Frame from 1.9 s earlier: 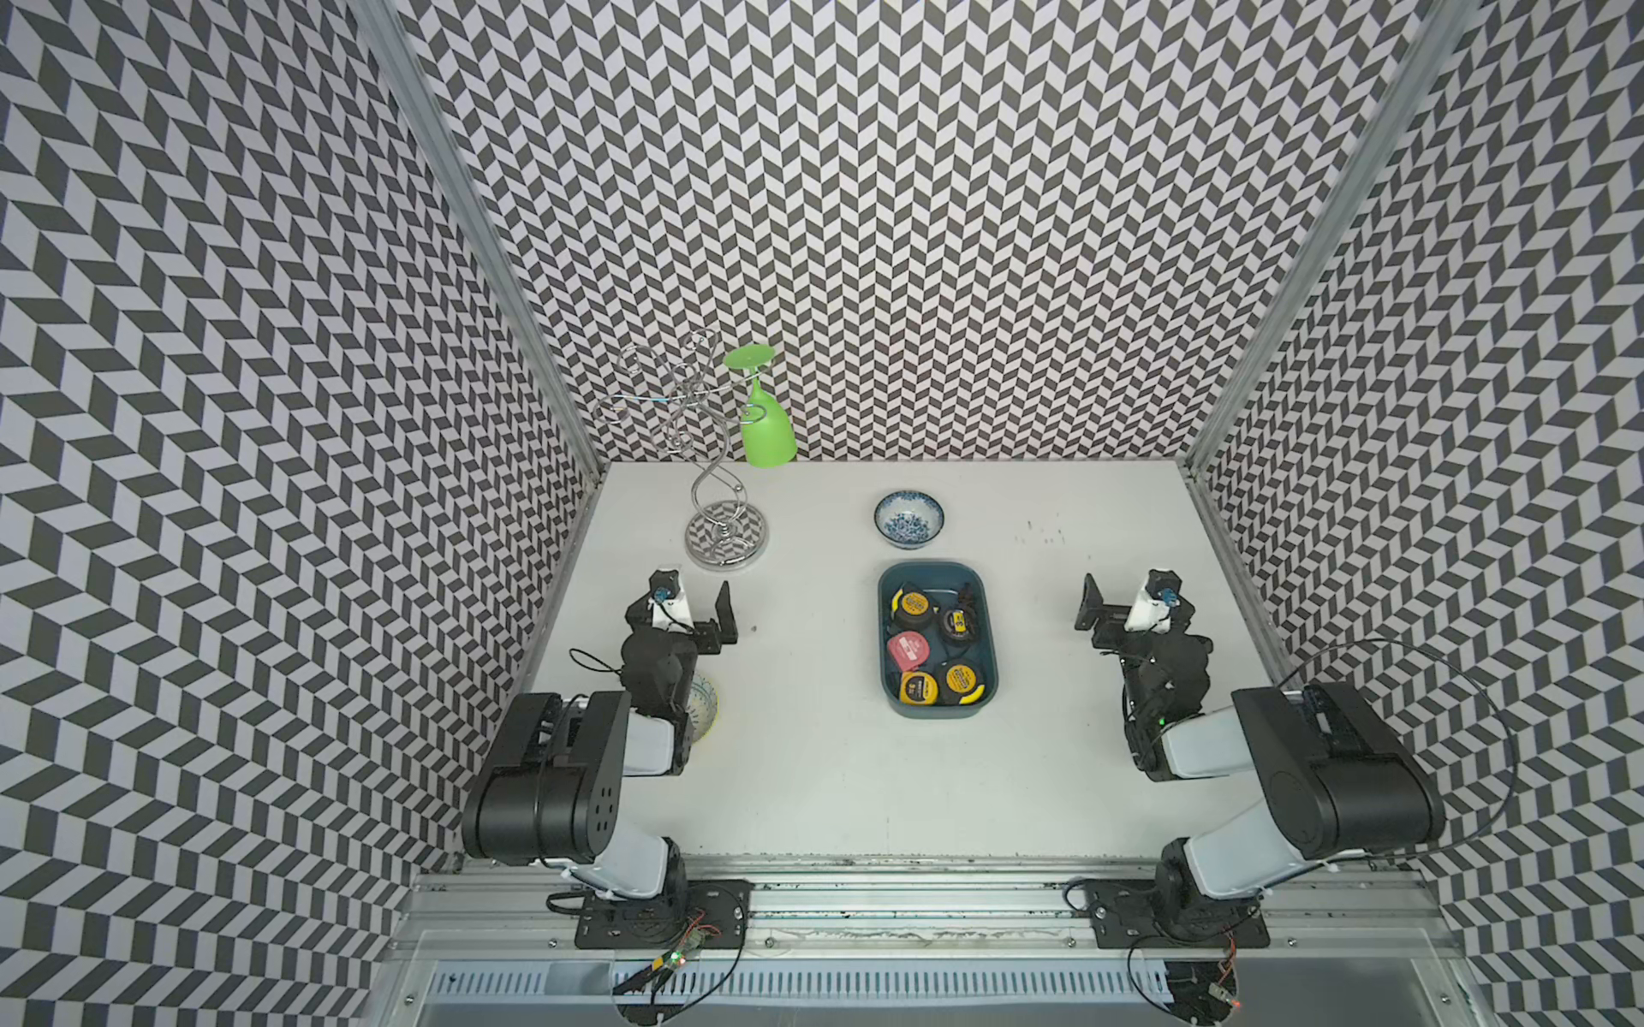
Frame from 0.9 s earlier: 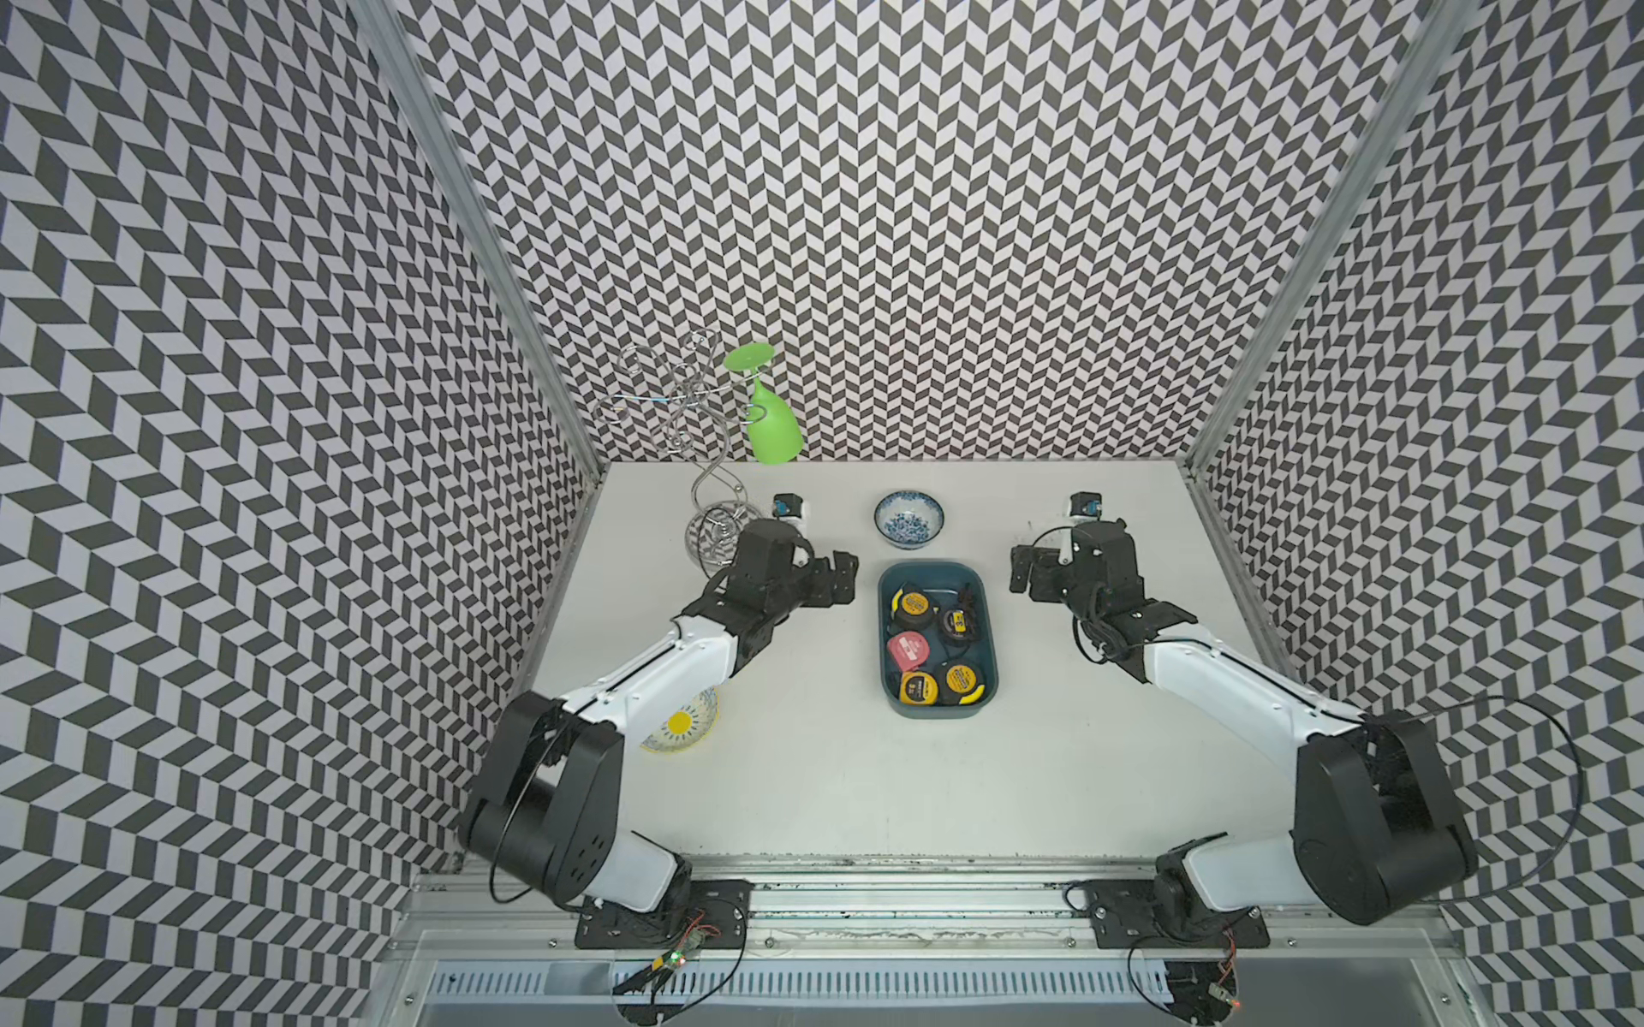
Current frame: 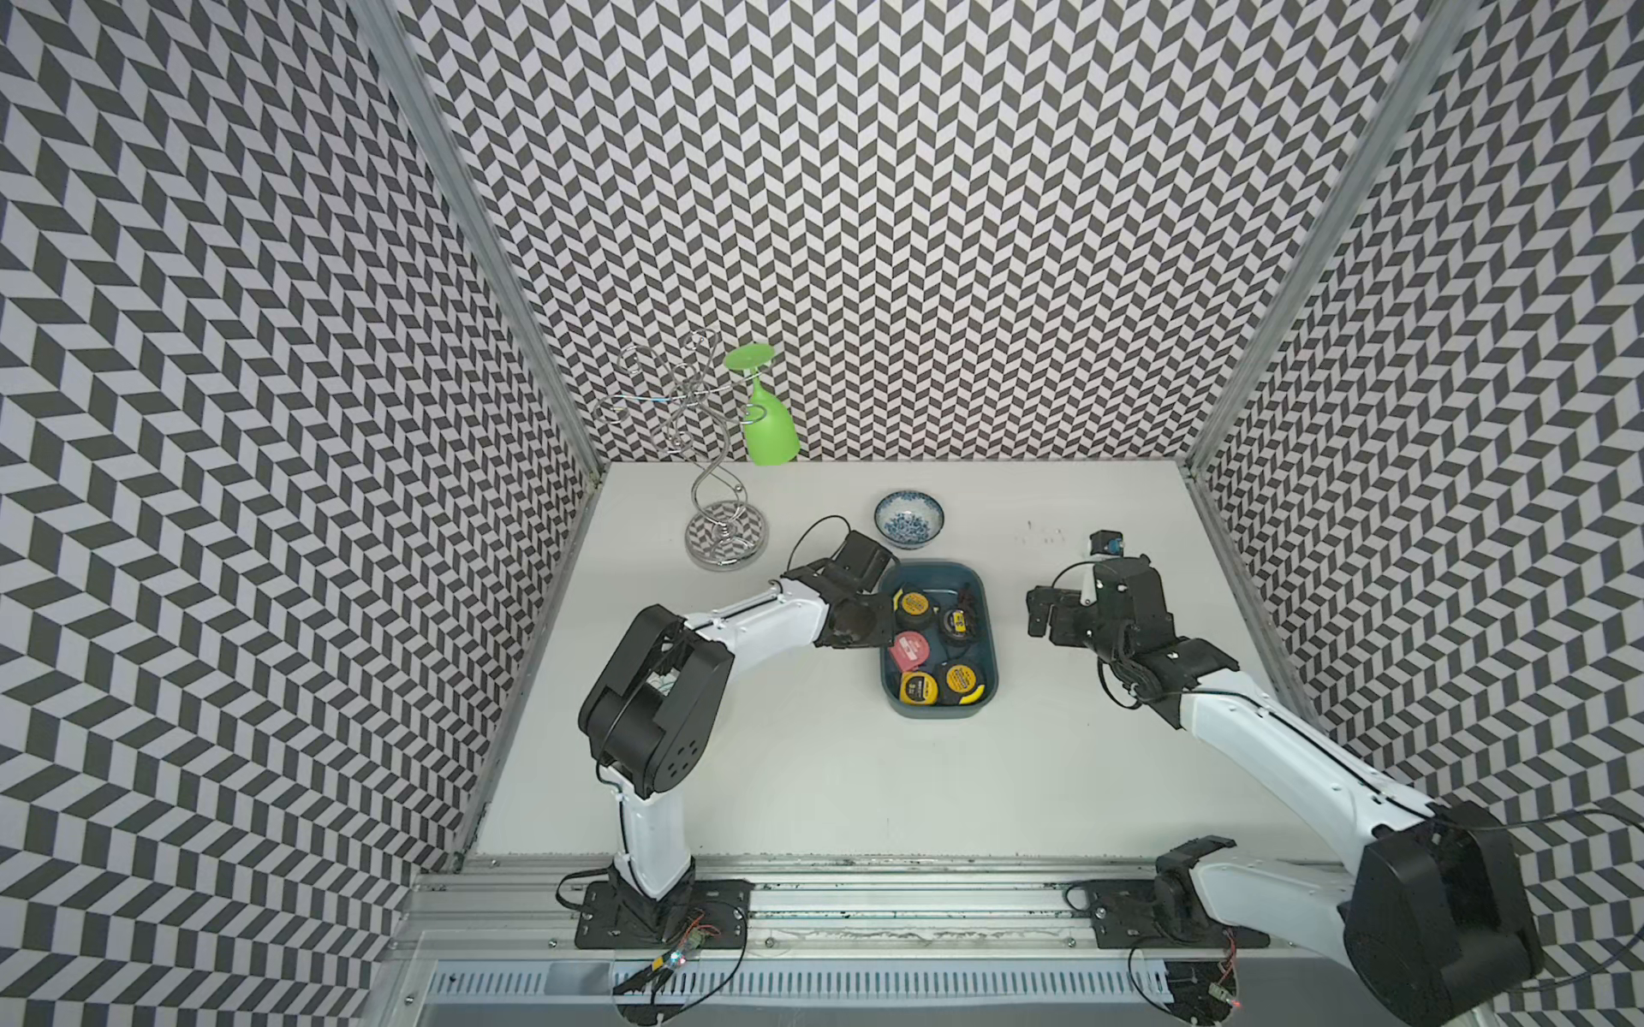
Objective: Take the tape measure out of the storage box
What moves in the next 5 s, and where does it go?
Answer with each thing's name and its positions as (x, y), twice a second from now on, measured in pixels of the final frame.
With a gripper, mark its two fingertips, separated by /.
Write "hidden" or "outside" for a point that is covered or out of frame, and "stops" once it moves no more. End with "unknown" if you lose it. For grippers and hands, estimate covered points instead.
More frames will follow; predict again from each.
dark teal storage box: (938, 637) (938, 637) (915, 655) (876, 693) (864, 703) stops
black and yellow tape measure: (912, 608) (912, 608) (891, 621) (849, 658) (835, 668) stops
small black tape measure: (958, 621) (958, 621) (938, 639) (895, 674) (884, 683) stops
black and yellow tape measure: (963, 683) (963, 683) (940, 701) (906, 739) (896, 749) stops
pink tape measure: (907, 650) (907, 650) (886, 668) (848, 708) (837, 719) stops
yellow tape measure: (920, 688) (920, 688) (894, 709) (858, 751) (848, 763) stops
robot's left gripper: (865, 633)/(894, 632) (879, 636)/(889, 636) (859, 655)/(867, 655) (817, 699)/(824, 698) (779, 722)/(810, 717) (804, 652)/(853, 646) (803, 649)/(857, 658) (801, 657)/(852, 672) (803, 662)/(853, 678) stops

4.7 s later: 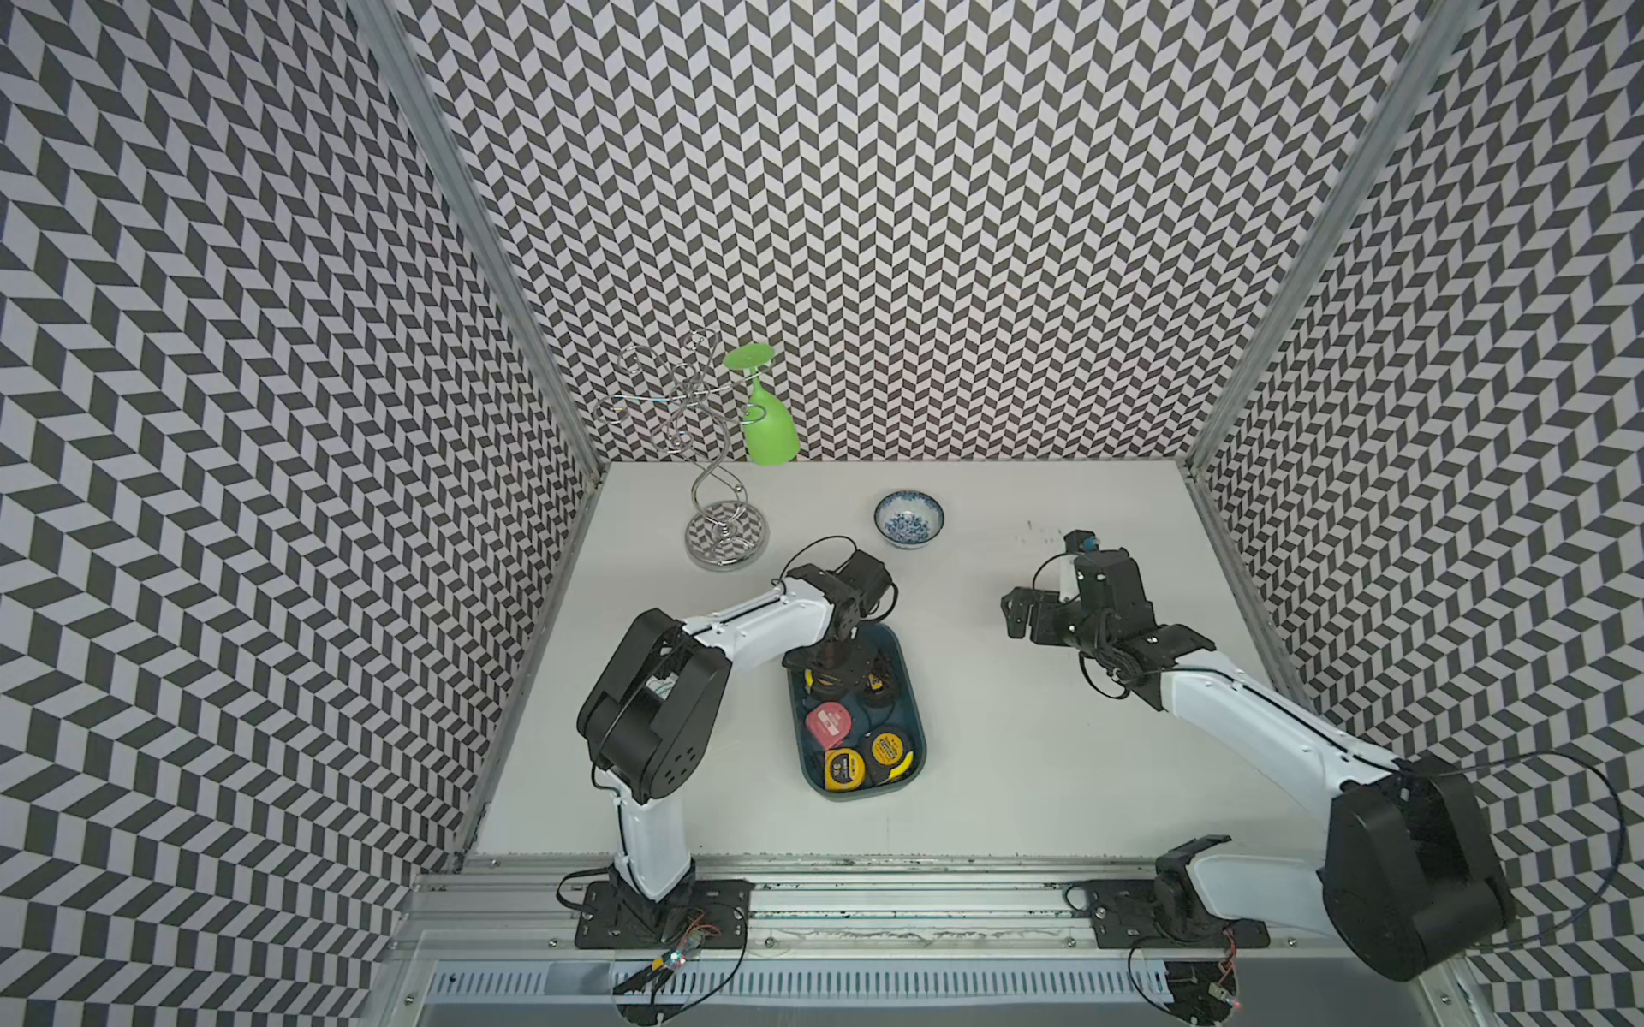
black and yellow tape measure: (825, 675) (825, 675) (823, 676) (831, 650) (868, 610) (916, 576) (957, 579) (966, 573) (968, 575) (980, 576) (1013, 589)
robot's left gripper: (808, 667)/(854, 683) (810, 668)/(852, 682) (803, 667)/(847, 682) (812, 633)/(858, 642) (845, 606)/(893, 598) (897, 569)/(939, 548) (939, 580)/(980, 558) (948, 579)/(988, 556) (948, 578)/(987, 555) (938, 578)/(993, 547) (876, 597)/(936, 576)
robot's right gripper: (1003, 601)/(1063, 606) (1003, 602)/(1063, 607) (1003, 602)/(1063, 608) (998, 603)/(1057, 608) (977, 613)/(1026, 608) (954, 626)/(994, 610) (944, 613)/(985, 600) (949, 591)/(978, 588) (959, 584)/(974, 584) (961, 585)/(976, 586) (1021, 599)/(1033, 608)

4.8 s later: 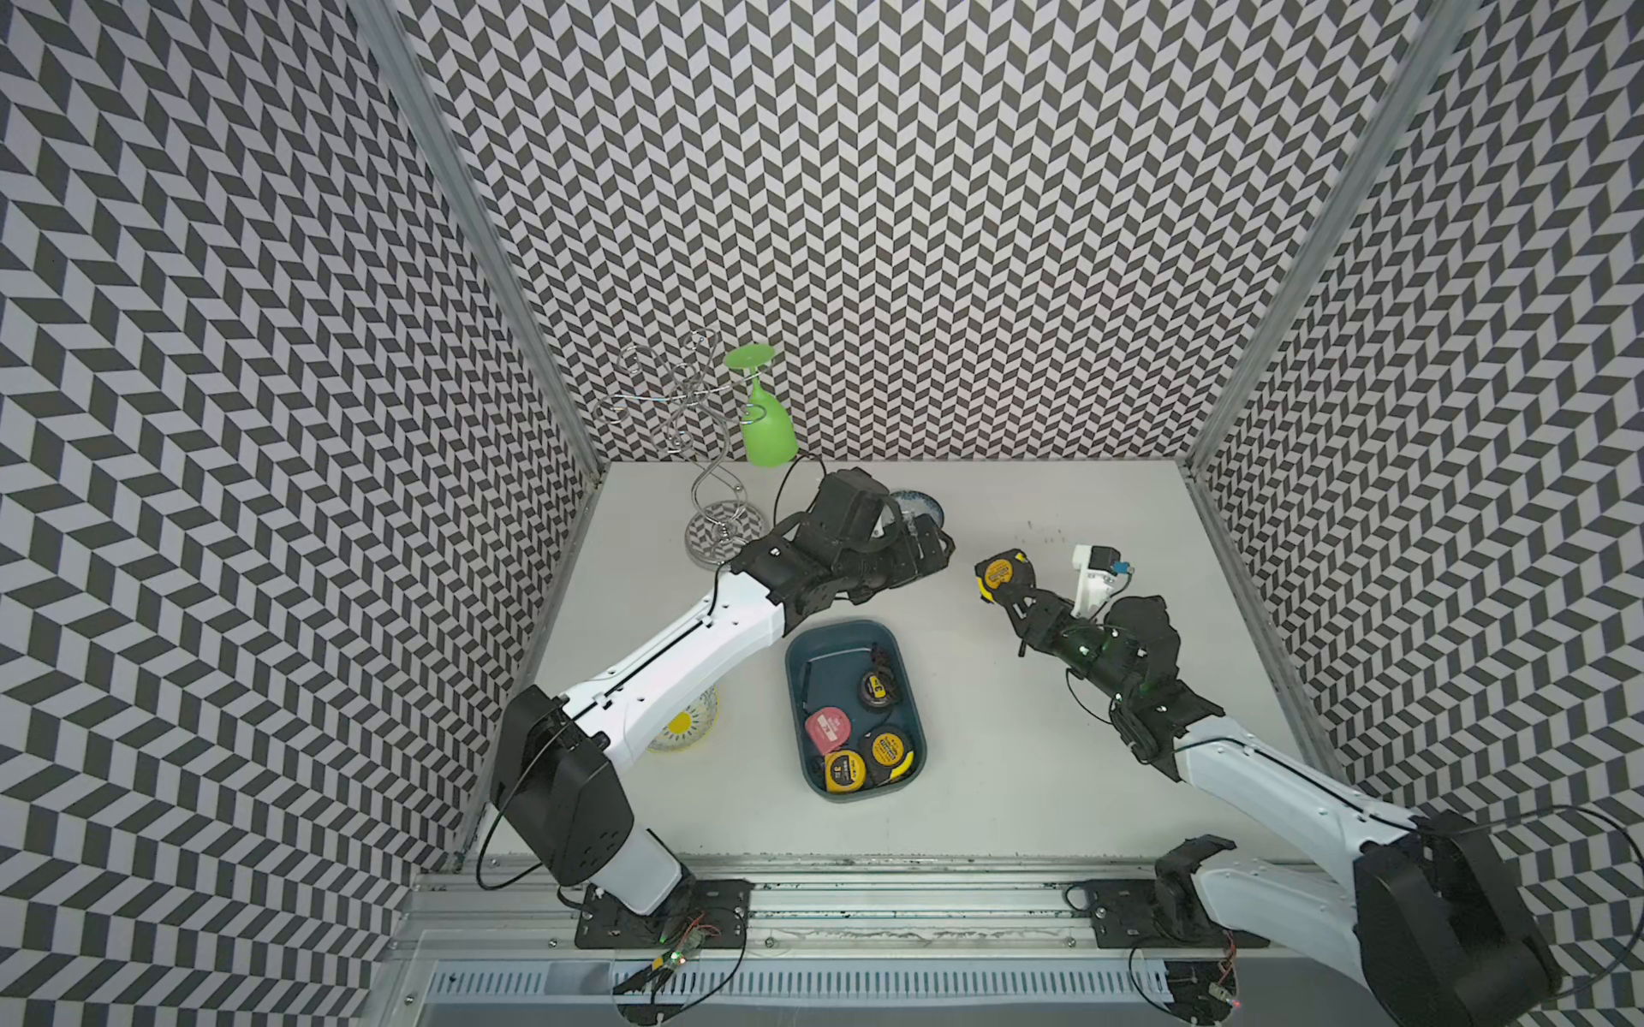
black and yellow tape measure: (1002, 578) (1034, 612) (1036, 631) stops
robot's left gripper: (897, 572)/(955, 546) (846, 629)/(908, 611) (837, 640)/(900, 623) (836, 642)/(898, 625) (835, 645)/(898, 628) (846, 676)/(908, 666) (848, 690)/(899, 684) (844, 703)/(898, 696) (834, 697)/(885, 691) (838, 688)/(895, 676) (832, 693)/(886, 675)
robot's right gripper: (999, 586)/(1013, 591) (1038, 613)/(1048, 626) (1036, 630)/(1044, 645) (1034, 631)/(1046, 651) (1032, 631)/(1060, 670) (1051, 636)/(1093, 677) stops

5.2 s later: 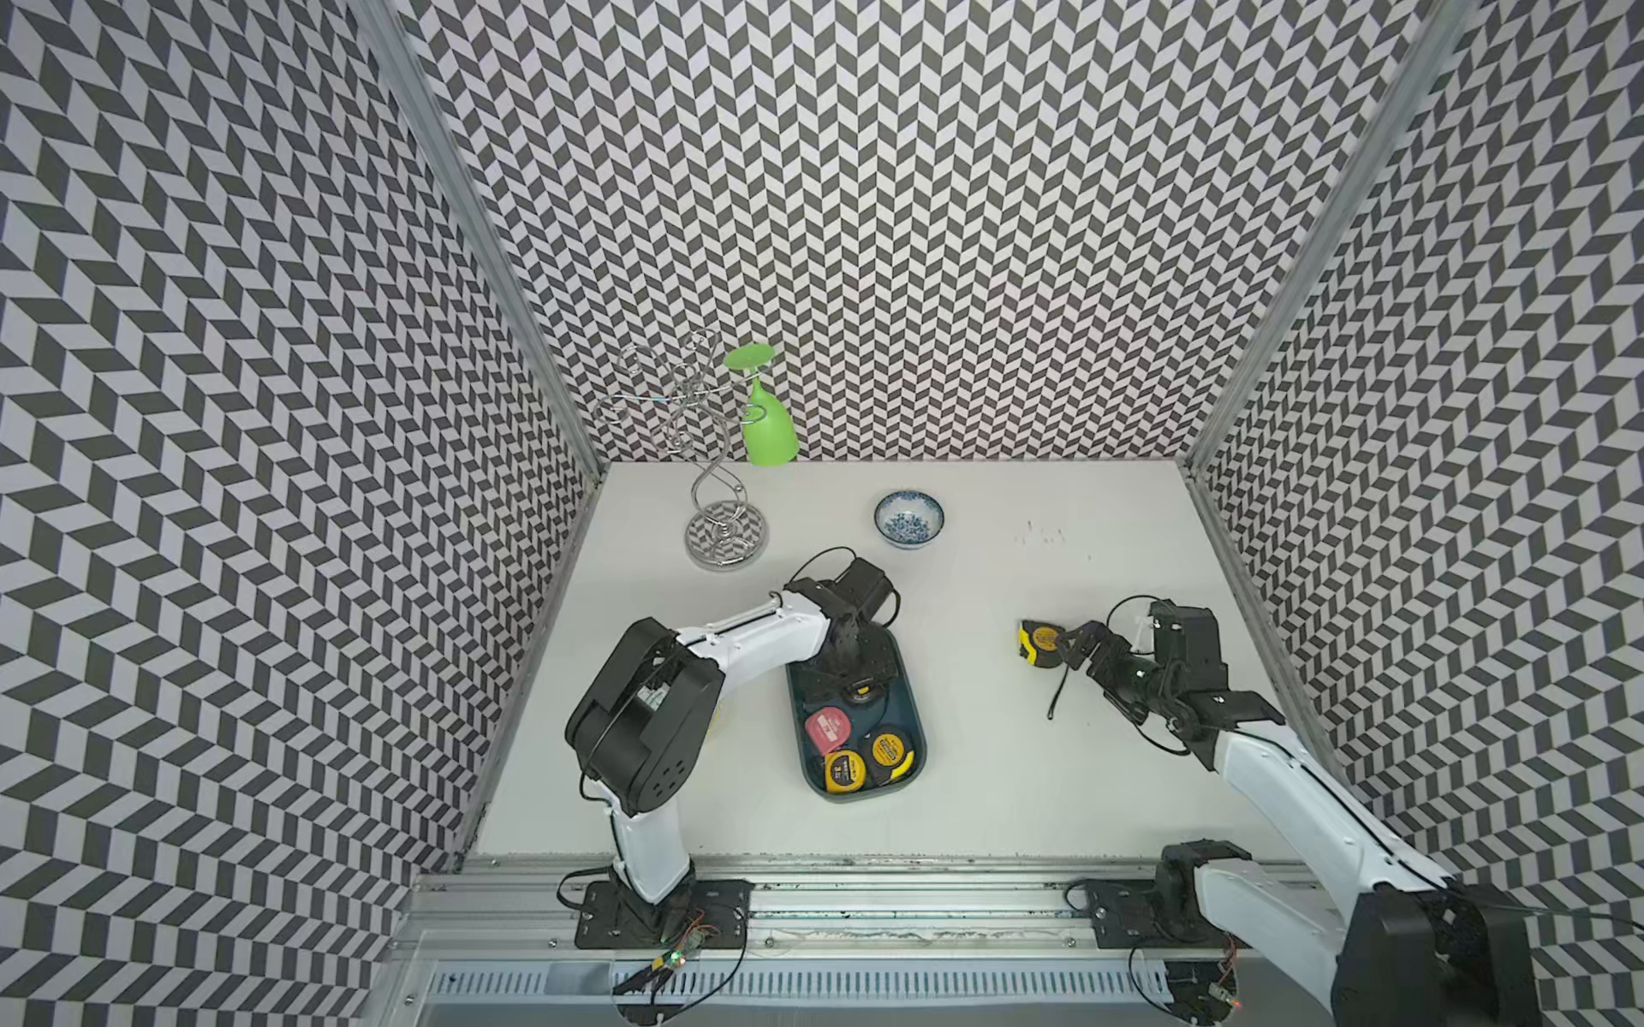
small black tape measure: (866, 688) (866, 691) (869, 669) (873, 634) (899, 603) (912, 598) (916, 592) (926, 585) (934, 591) (941, 605) (948, 618)
robot's left gripper: (834, 696)/(886, 679) (848, 693)/(882, 682) (845, 689)/(881, 676) (857, 639)/(891, 619) (885, 612)/(914, 587) (899, 607)/(928, 580) (906, 601)/(933, 573) (902, 604)/(942, 562) (850, 604)/(898, 561) (817, 633)/(869, 593) (813, 642)/(868, 607)
robot's right gripper: (1058, 639)/(1100, 679) (1056, 643)/(1099, 682) (1051, 643)/(1093, 681) (996, 627)/(1033, 642) (932, 626)/(962, 620) (903, 628)/(931, 618) (914, 598)/(928, 596) (918, 593)/(931, 592) (953, 586)/(965, 592) (944, 624)/(954, 635) (941, 627)/(952, 639)

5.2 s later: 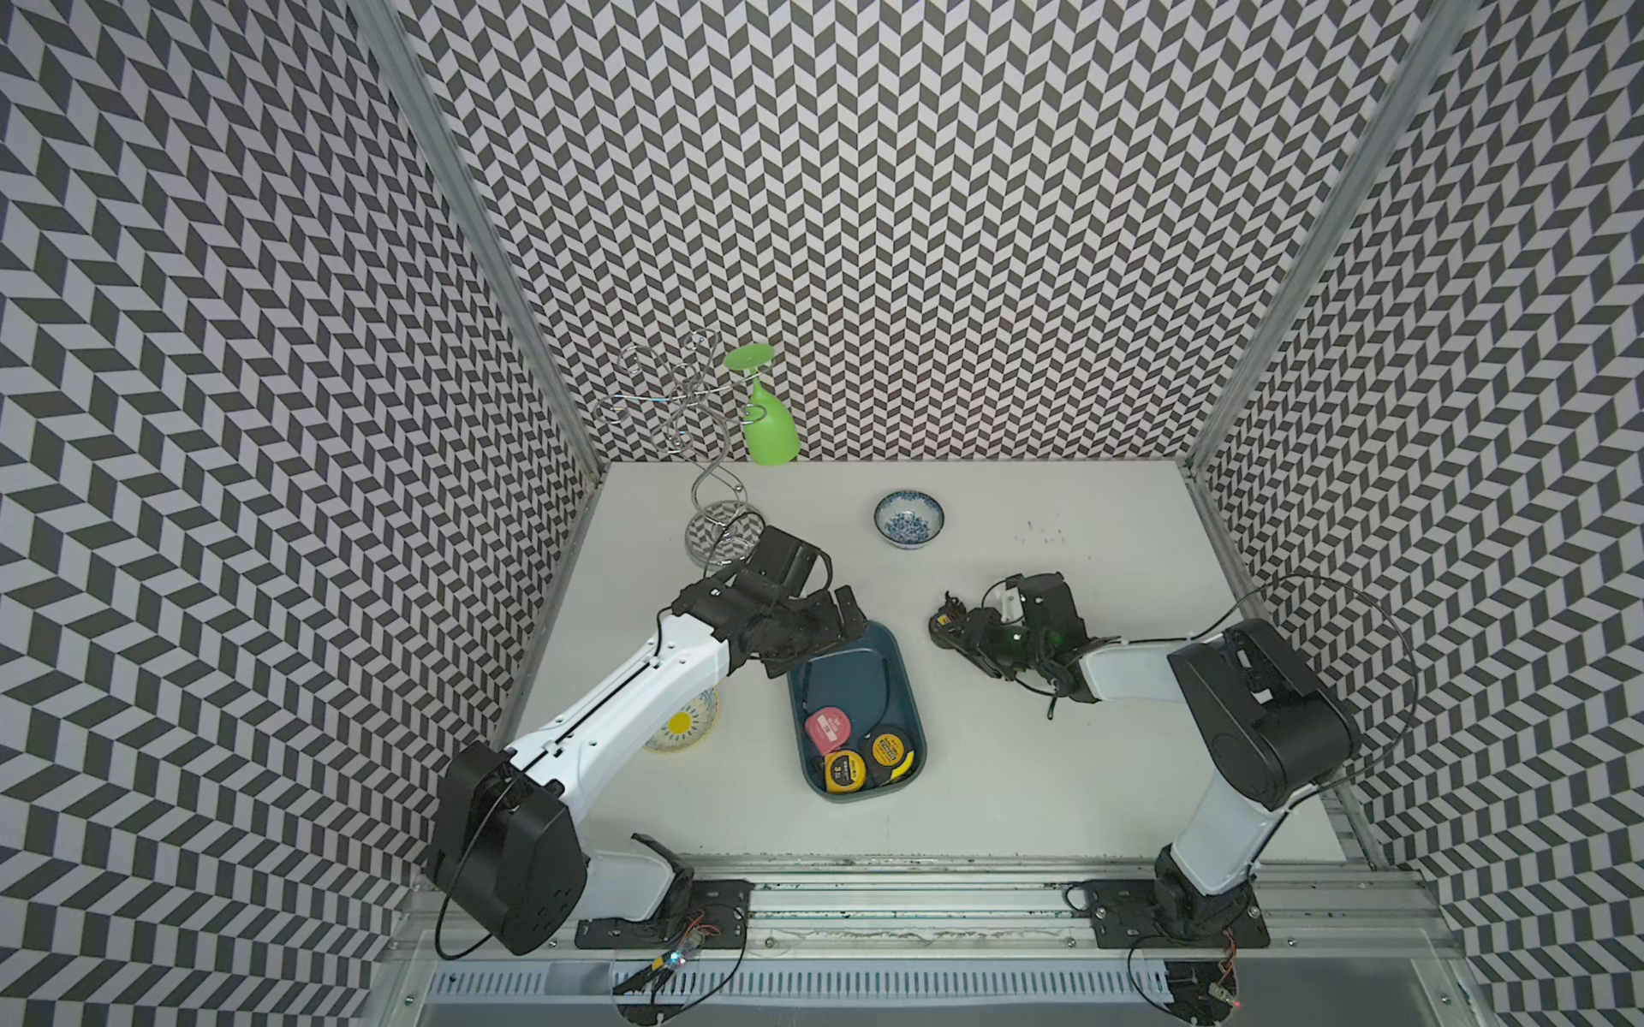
robot's left gripper: (808, 652)/(868, 624) (813, 663)/(879, 659) (843, 696)/(904, 725) (861, 723)/(915, 765) (866, 732)/(912, 771) (864, 724)/(914, 772) (868, 710)/(917, 760) (864, 722)/(910, 774) (873, 724)/(909, 766) (873, 701)/(916, 737) (843, 625)/(899, 621)
robot's right gripper: (940, 629)/(956, 646) (938, 621)/(968, 649) (951, 614)/(986, 644) (972, 628)/(1009, 659) (974, 627)/(1011, 659) (974, 628)/(1010, 660) (974, 628)/(1009, 660) (974, 628)/(1008, 661) (974, 627)/(1008, 661) (973, 625)/(1007, 658) (976, 616)/(1009, 643)

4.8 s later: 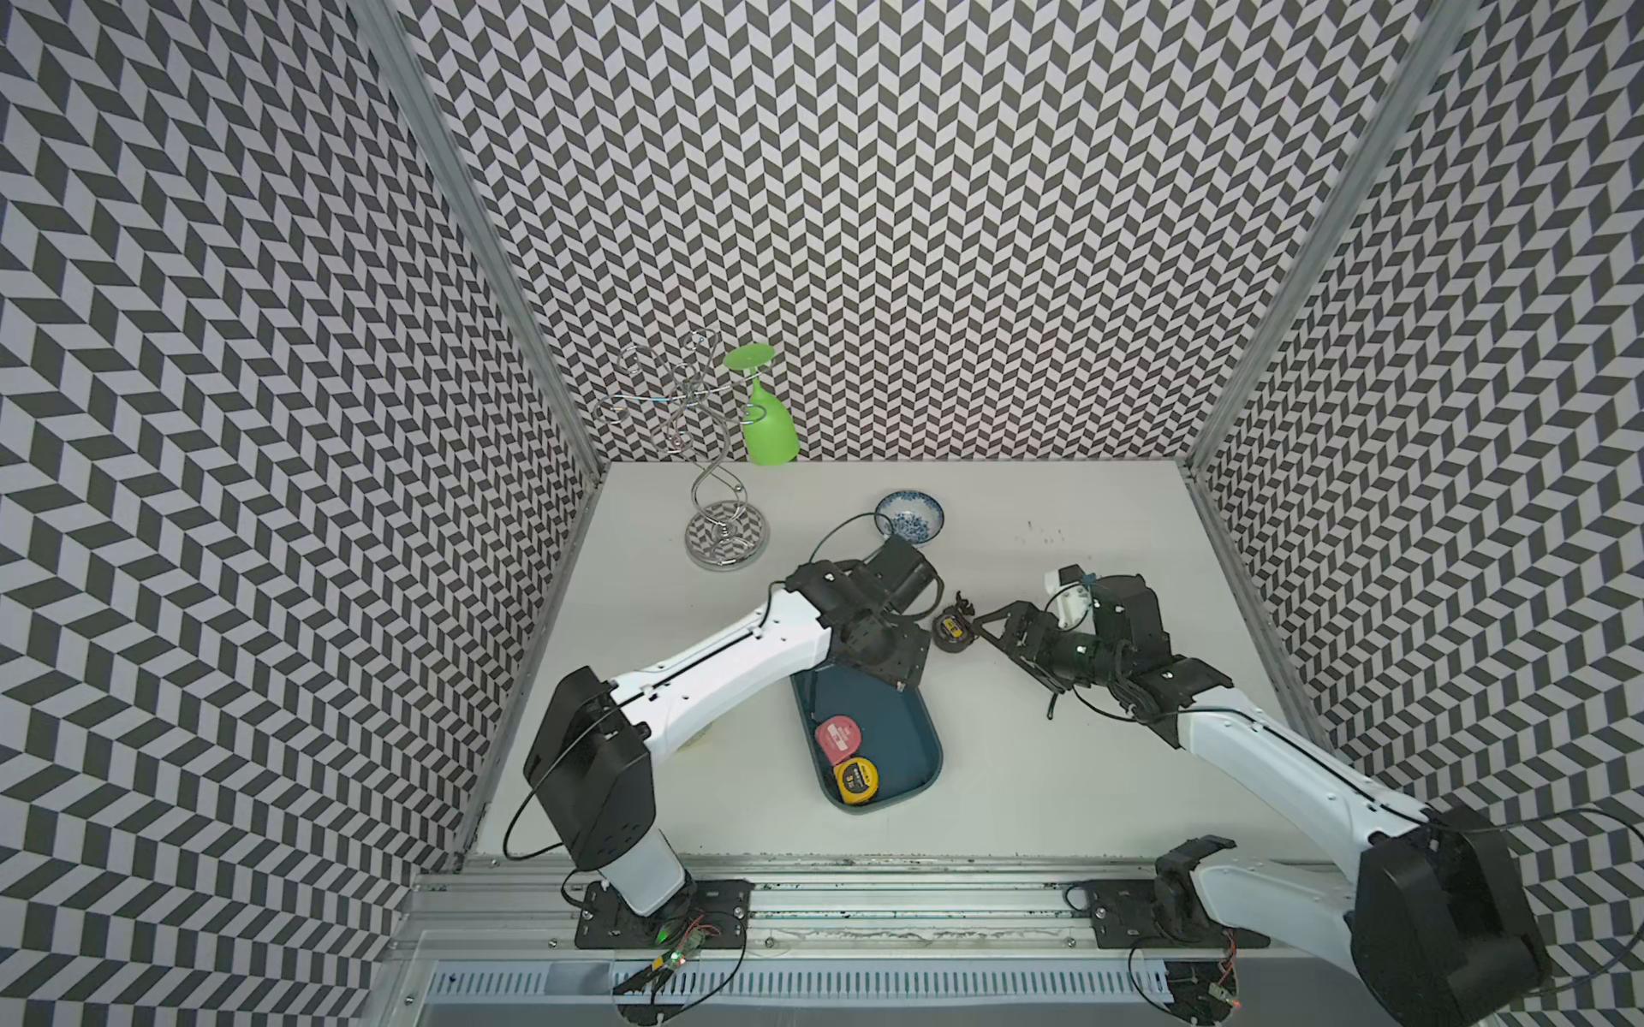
black and yellow tape measure: hidden (884, 608) (914, 591) (930, 585) (944, 591) (966, 606) (1011, 661) (1018, 710) (1022, 713) stops
robot's left gripper: (861, 651)/(916, 665) (855, 613)/(907, 592) (891, 600)/(932, 566) (911, 599)/(950, 563) (925, 601)/(965, 564) (914, 596)/(965, 554) (860, 600)/(913, 563) (842, 617)/(901, 588) (819, 650)/(885, 634) (829, 682)/(898, 668) (824, 718)/(891, 697)
robot's right gripper: (974, 623)/(1009, 652) (960, 614)/(992, 629) (937, 603)/(971, 607) (923, 596)/(957, 596) (933, 584)/(947, 584) (960, 606)/(973, 608) (1008, 666)/(1019, 675) (1018, 708)/(1028, 721) (1013, 700)/(1038, 728) (1018, 694)/(1052, 724) (1026, 702)/(1063, 732)

